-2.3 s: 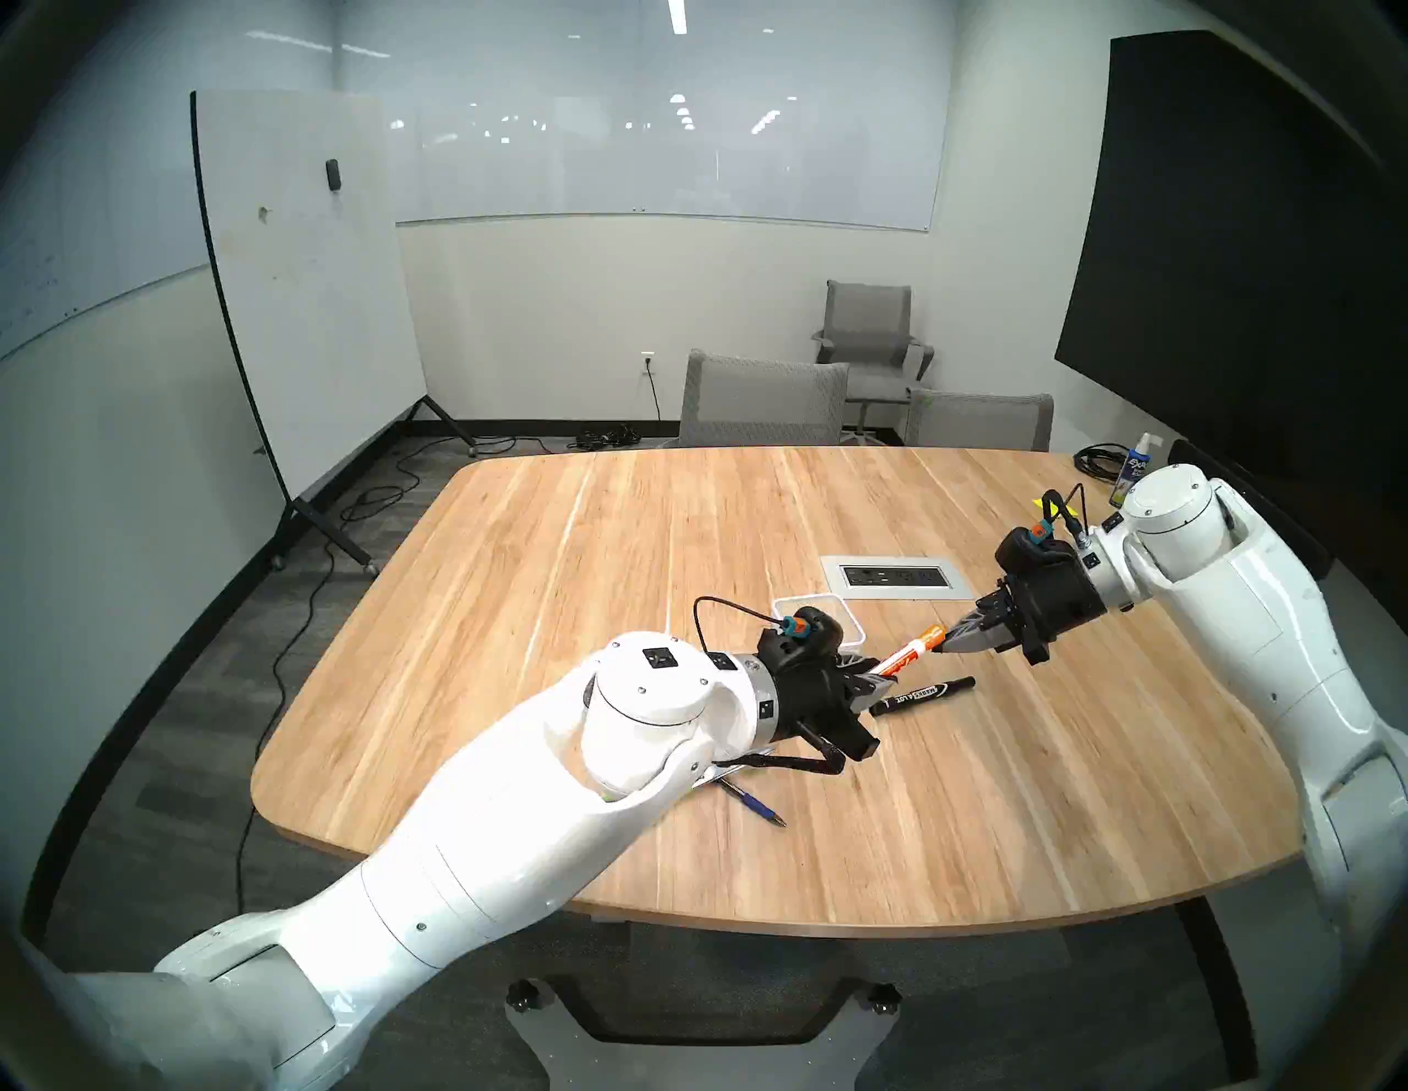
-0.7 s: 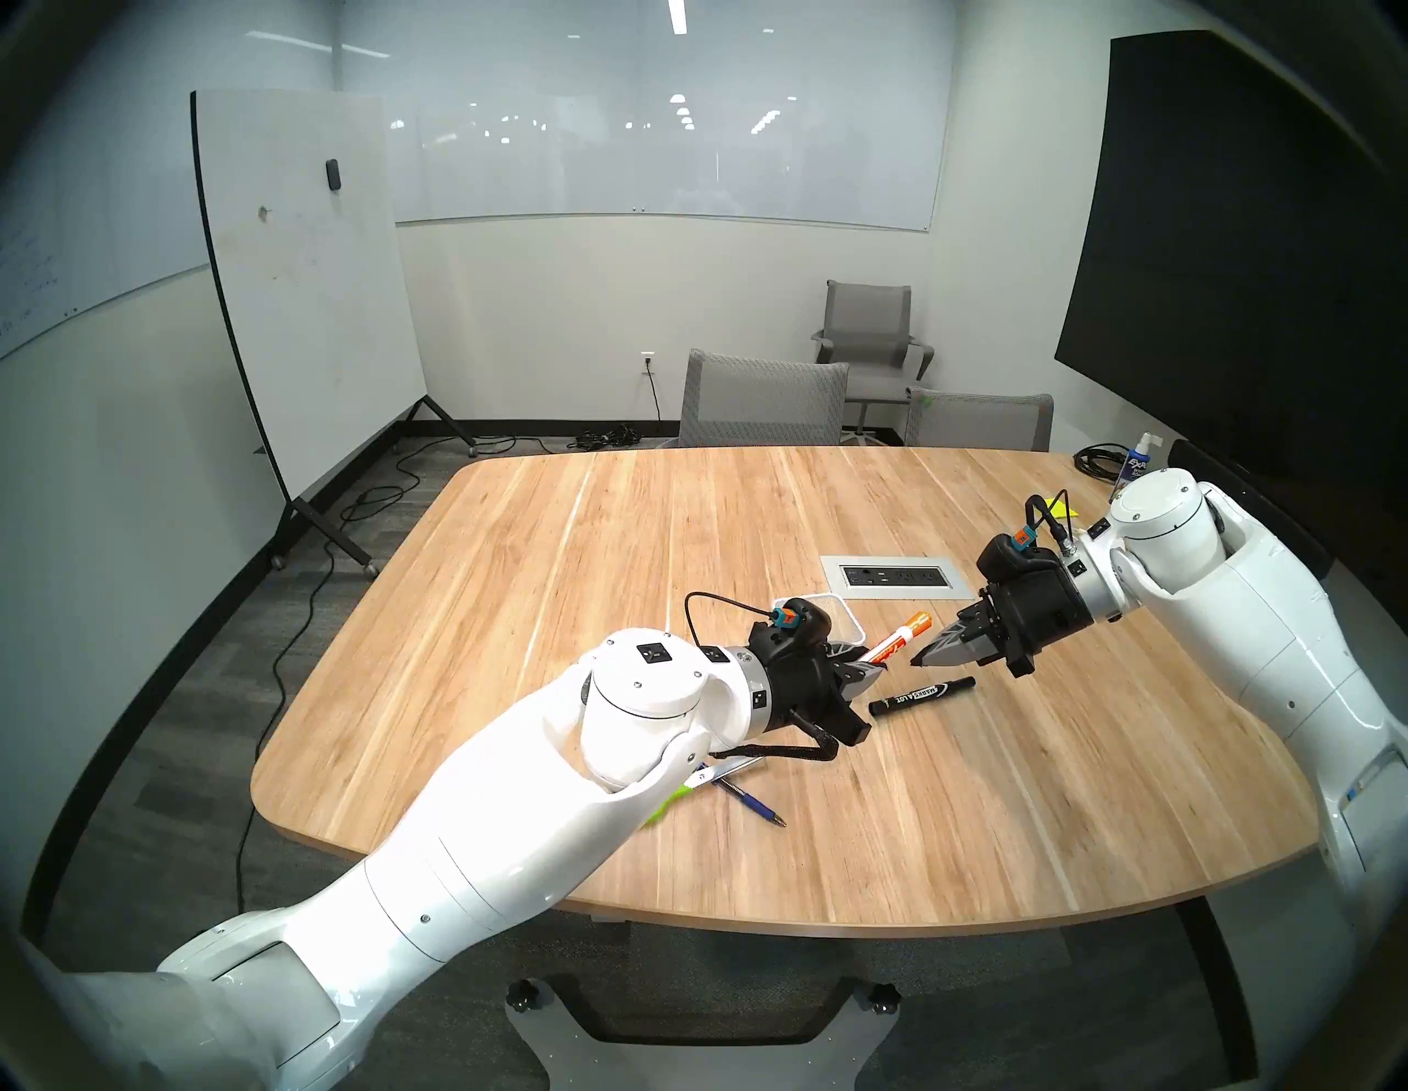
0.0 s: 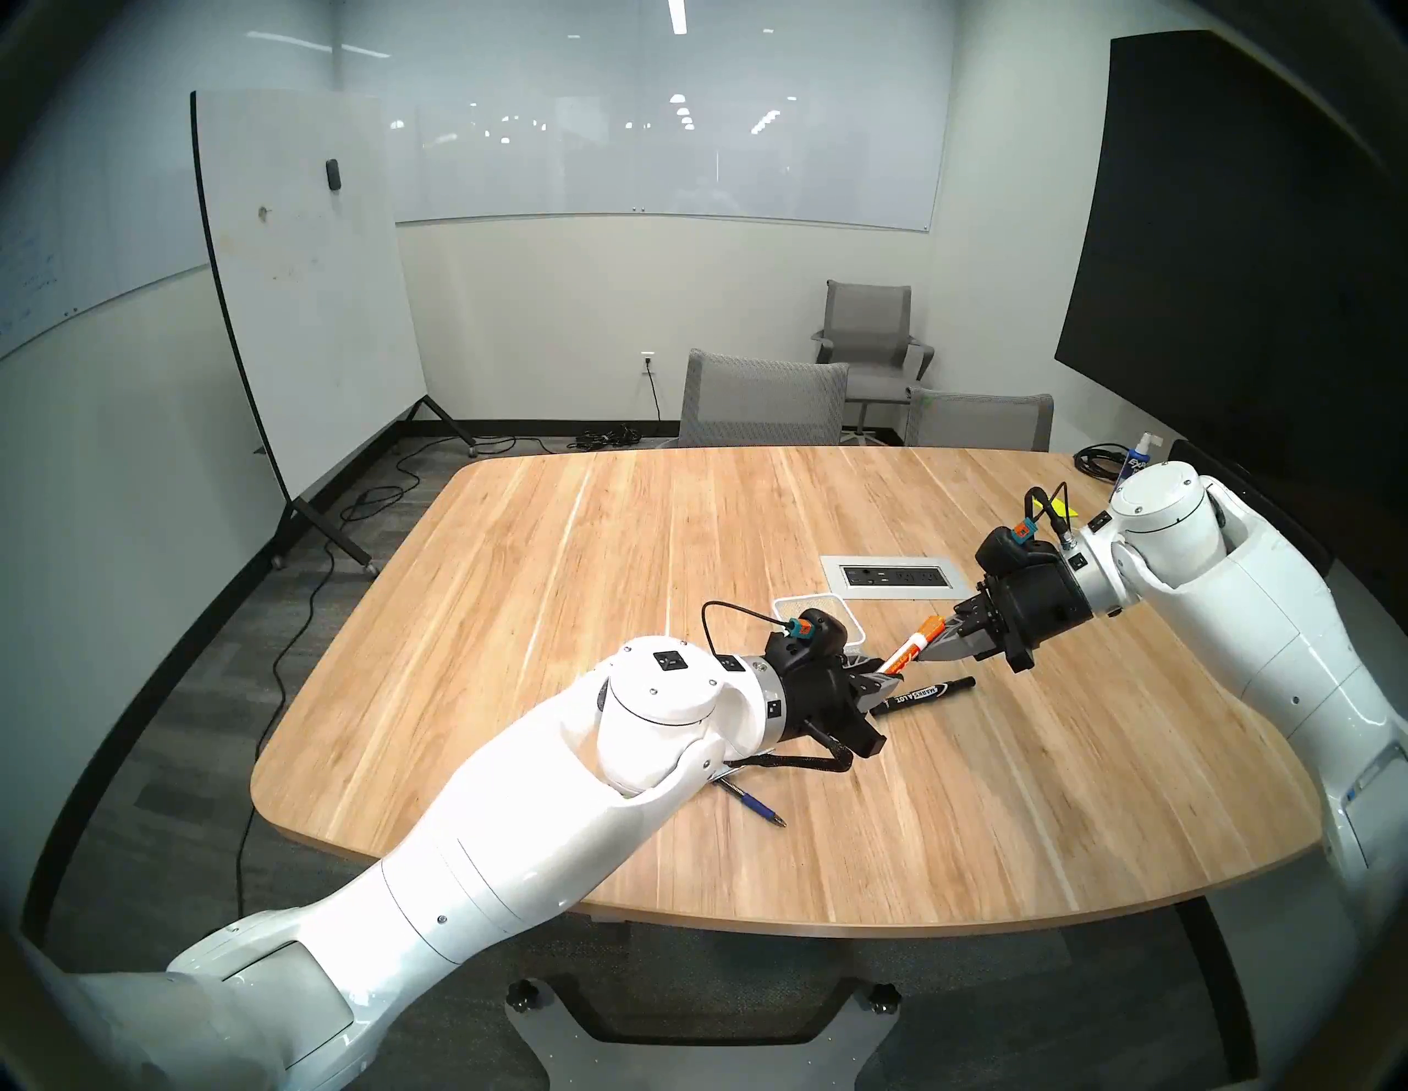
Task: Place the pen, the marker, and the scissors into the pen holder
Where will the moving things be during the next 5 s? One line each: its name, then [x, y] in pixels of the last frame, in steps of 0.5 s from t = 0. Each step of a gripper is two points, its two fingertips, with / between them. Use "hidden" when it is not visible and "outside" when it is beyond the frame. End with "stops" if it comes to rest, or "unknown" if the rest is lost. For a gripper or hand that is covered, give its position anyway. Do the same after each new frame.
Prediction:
orange-capped marker: [906, 649] [913, 655] [922, 669] [919, 662] [916, 655] [899, 644] [876, 644] stops
robot's left gripper: [889, 666]/[899, 675] [898, 677]/[909, 687] [911, 688]/[919, 696] [911, 673]/[919, 681] [908, 669]/[917, 677] [898, 662]/[907, 670] [867, 659]/[877, 667] [868, 661]/[878, 668] [876, 659]/[885, 666] stops
robot's right gripper: [916, 655]/[916, 657] [913, 649]/[913, 651] [911, 643]/[911, 645] [914, 644]/[914, 646] [916, 644]/[916, 646] [928, 647]/[928, 648] [949, 642]/[950, 647] [954, 612]/[962, 657] [946, 606]/[950, 650] stops

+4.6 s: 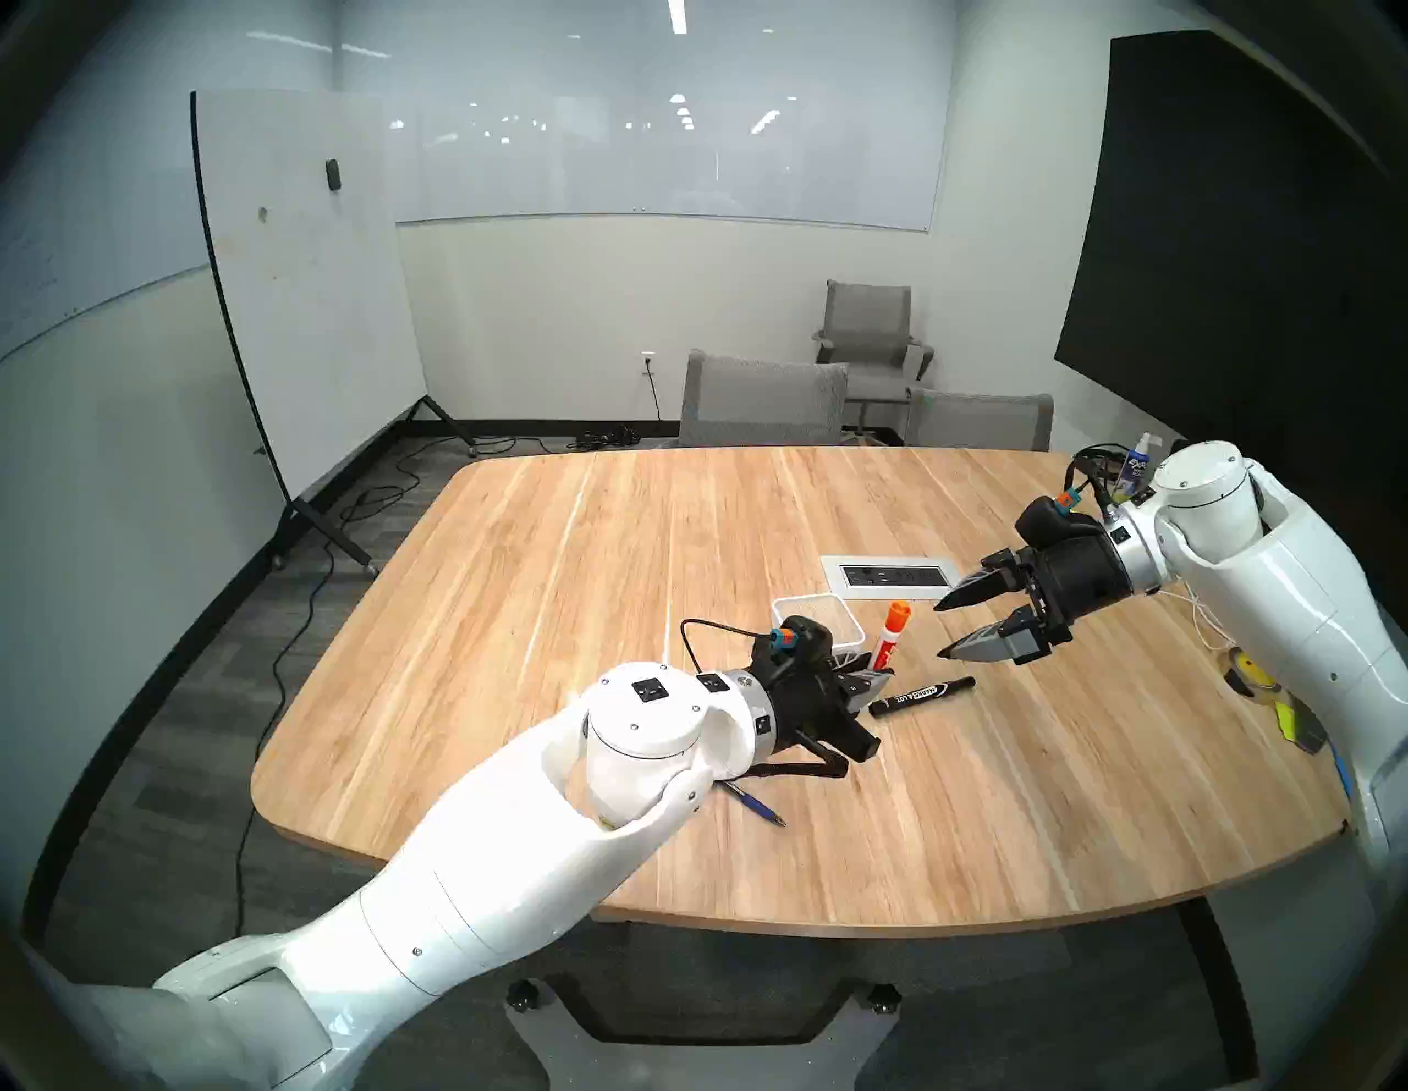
orange-capped marker: [887, 644] [887, 644] [887, 644] [887, 644] [887, 644] [887, 644] [882, 649] [880, 653] [874, 646] [870, 636] [854, 629]
robot's left gripper: [880, 660]/[890, 668] [880, 661]/[890, 668] [880, 661]/[890, 668] [880, 661]/[890, 668] [880, 661]/[889, 668] [879, 661]/[889, 668] [880, 660]/[889, 668] [888, 670]/[898, 678] [869, 663]/[927, 713] [863, 686]/[924, 737] [837, 714]/[903, 768]
robot's right gripper: [942, 610]/[945, 653] [940, 604]/[945, 648] [936, 595]/[941, 640] [923, 601]/[928, 647] [909, 606]/[913, 652] [887, 622]/[891, 667] [885, 637]/[886, 644] [885, 639]/[886, 643] [881, 634]/[881, 638] [874, 620]/[874, 624] [858, 614]/[858, 617]

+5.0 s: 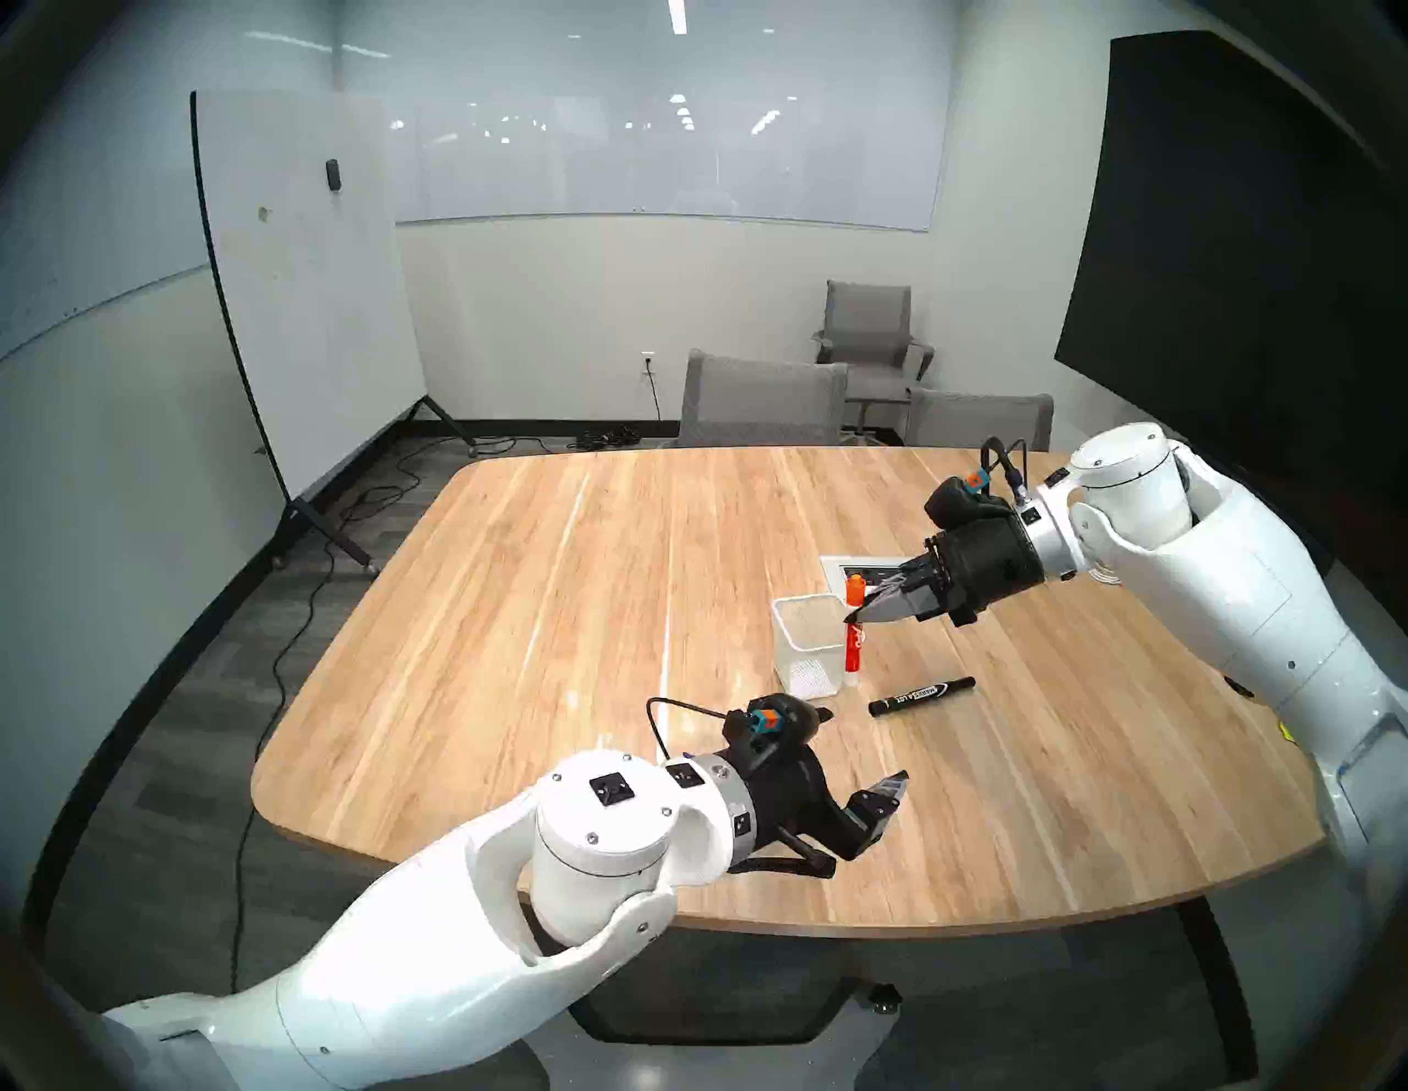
orange-capped marker: [854, 629] [840, 625] [834, 612] [826, 605] [820, 600] [816, 596] [816, 595] [816, 590] [814, 596] [815, 606] [816, 617]
robot's left gripper: [837, 714]/[903, 768] [783, 731]/[849, 781] [751, 735]/[817, 782] [737, 731]/[803, 775] [741, 724]/[806, 770] [719, 718]/[782, 761] stops
robot's right gripper: [858, 614]/[858, 617] [846, 609]/[845, 612] [839, 597]/[839, 599] [833, 587]/[831, 590] [826, 582]/[825, 585] [823, 580]/[821, 582] [822, 579]/[820, 581] [823, 573]/[821, 575] [821, 579]/[819, 581] [822, 583]/[820, 586] [818, 600]/[816, 603]

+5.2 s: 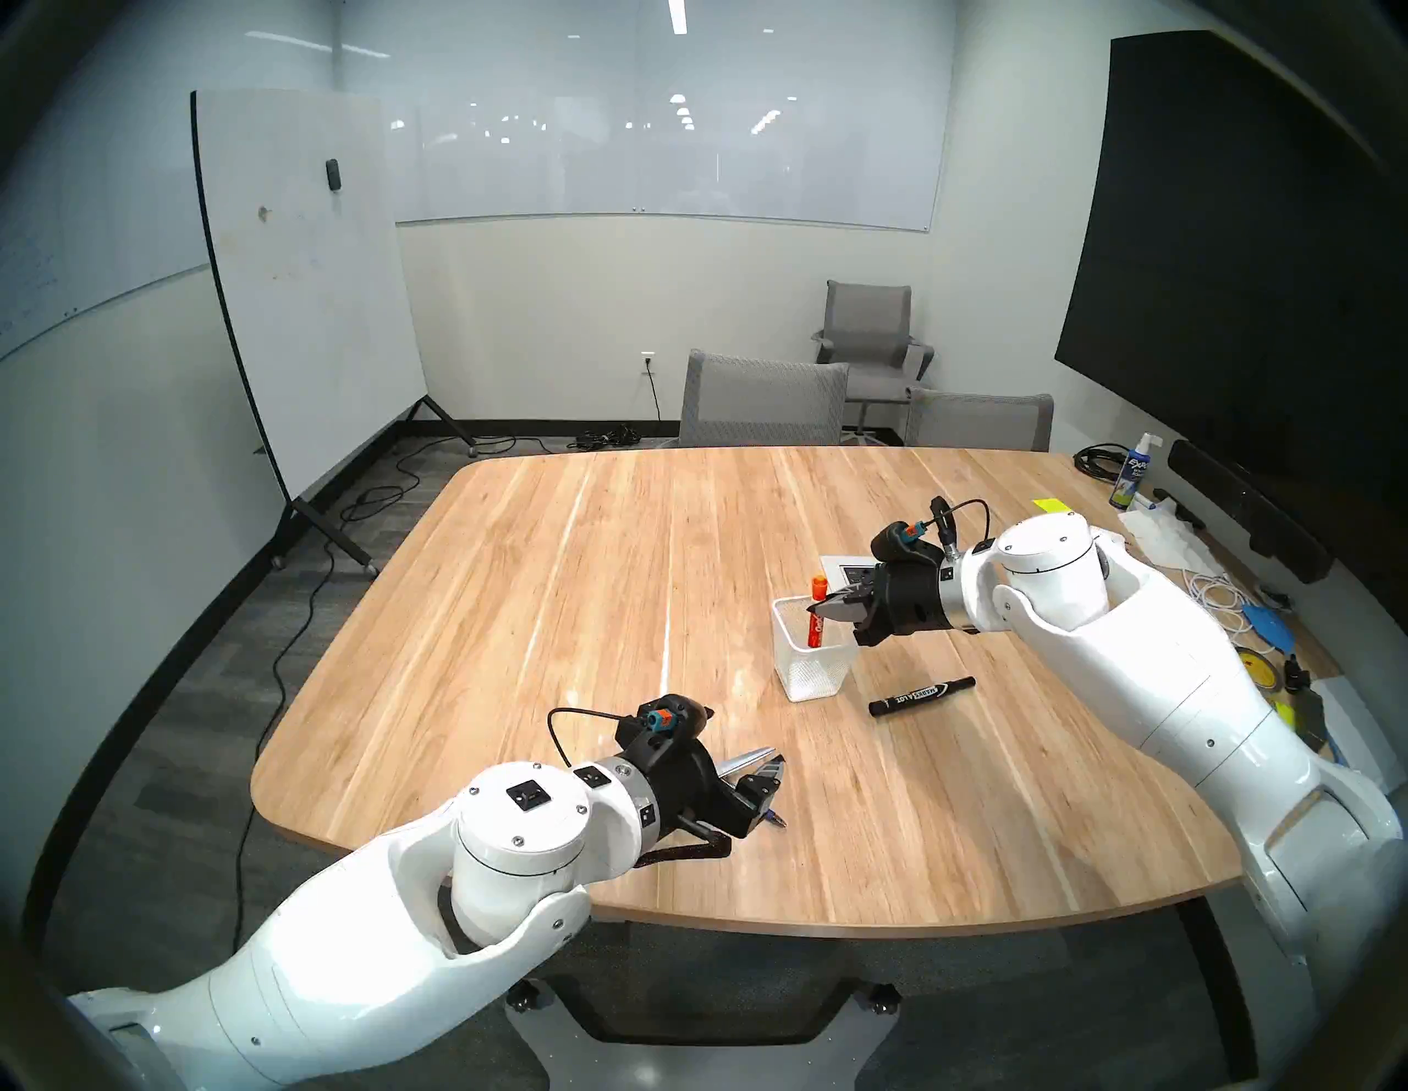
robot's right gripper: [820, 605]/[818, 608] [818, 614]/[816, 617] [815, 621]/[813, 623] [815, 621]/[812, 624] [813, 627]/[810, 630] stops

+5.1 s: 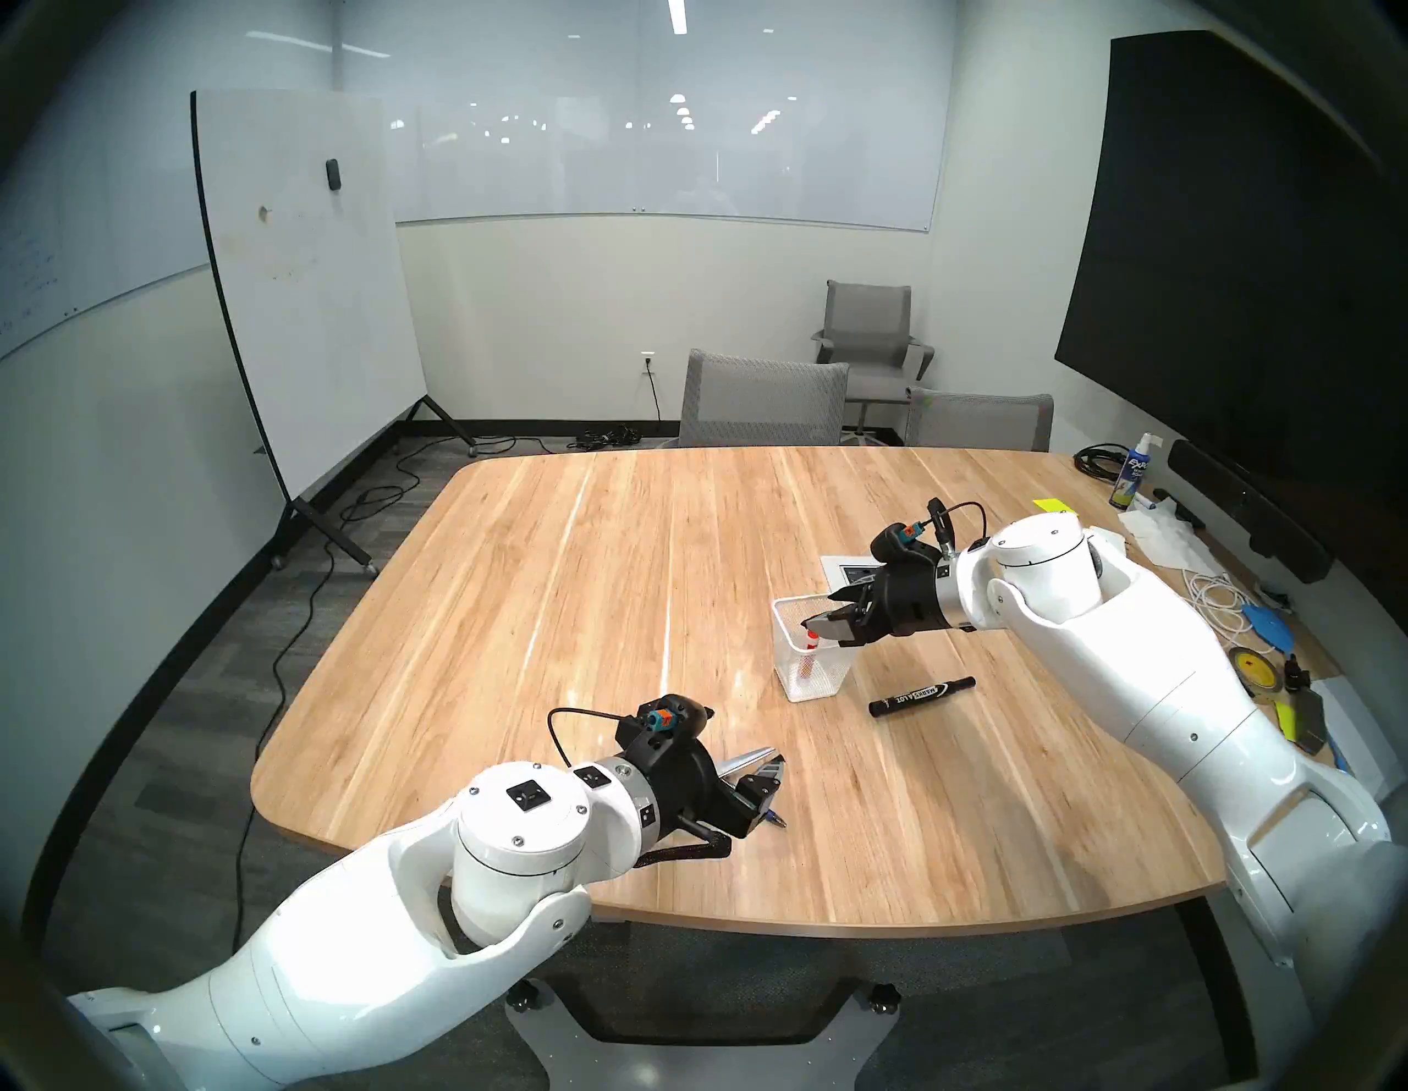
robot's right gripper: [832, 600]/[806, 625] [858, 577]/[833, 600] [909, 578]/[889, 603] [952, 594]/[943, 630] [981, 623]/[982, 665] [967, 639]/[974, 684] [956, 655]/[964, 698] [947, 662]/[954, 704] [941, 670]/[946, 711] [930, 673]/[935, 714] [922, 680]/[926, 721]

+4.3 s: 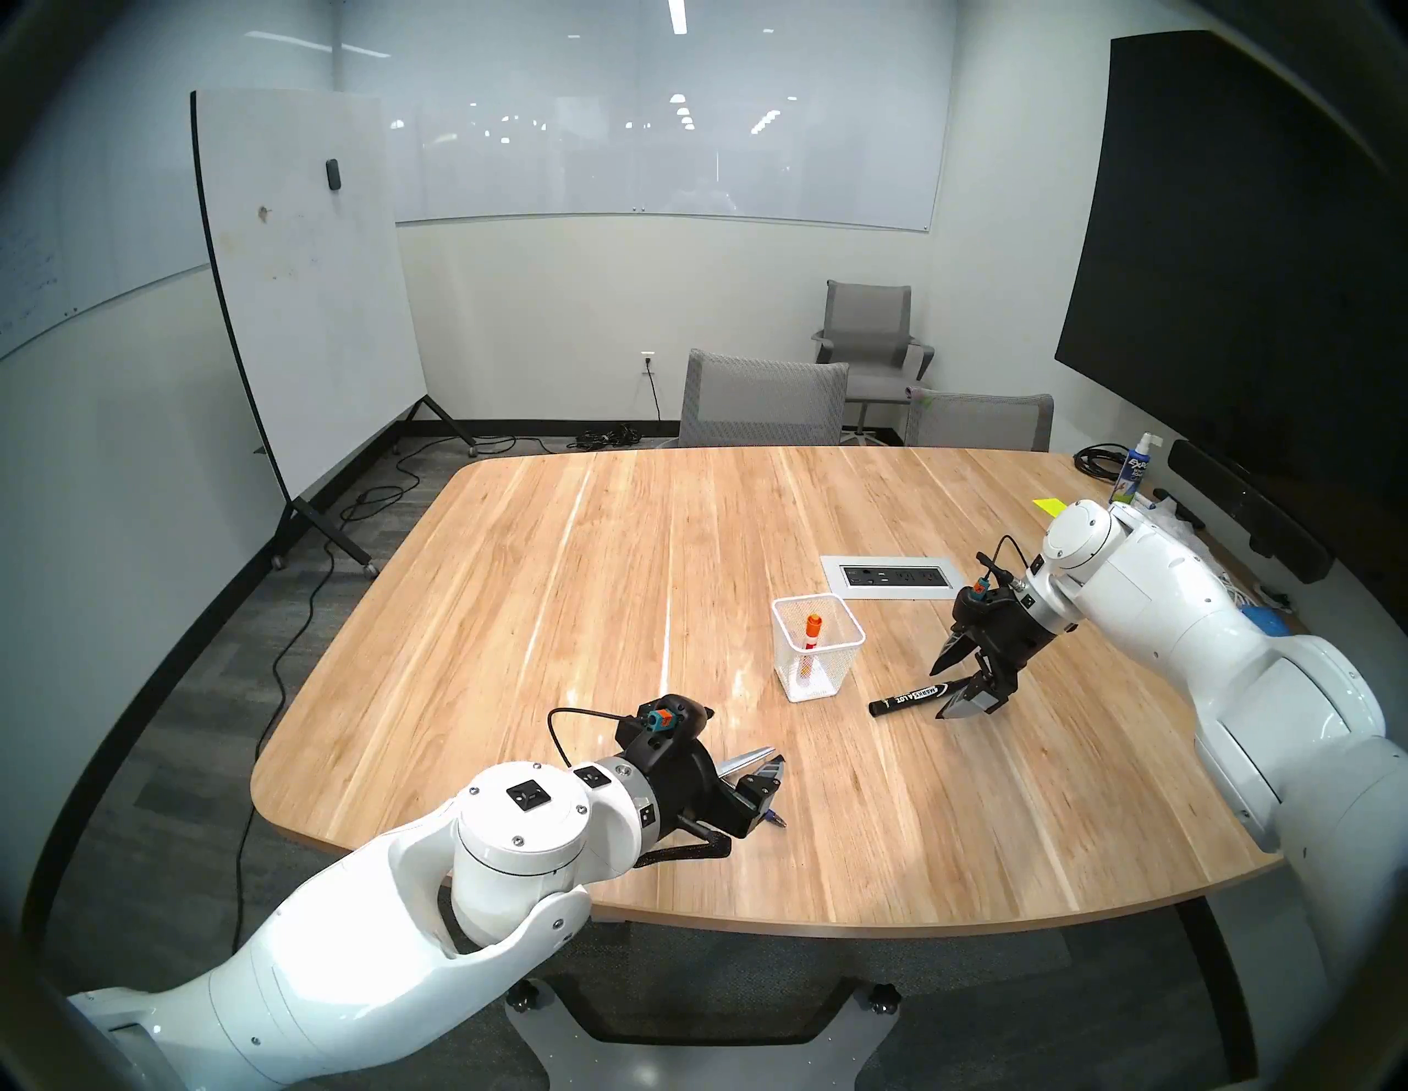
black marker: [922, 695] [922, 698] [922, 701] [920, 704] [920, 707] [921, 710] [923, 712] [927, 702] [939, 682] [951, 675] [958, 674]
robot's right gripper: [935, 672]/[940, 713] [924, 675]/[929, 716] [920, 685]/[924, 727] [917, 695]/[918, 711] [917, 697]/[919, 715] [920, 699]/[921, 722] [922, 702]/[924, 729] [924, 698]/[924, 704] [937, 680]/[938, 684] [951, 665]/[952, 669] [962, 667]/[964, 672]

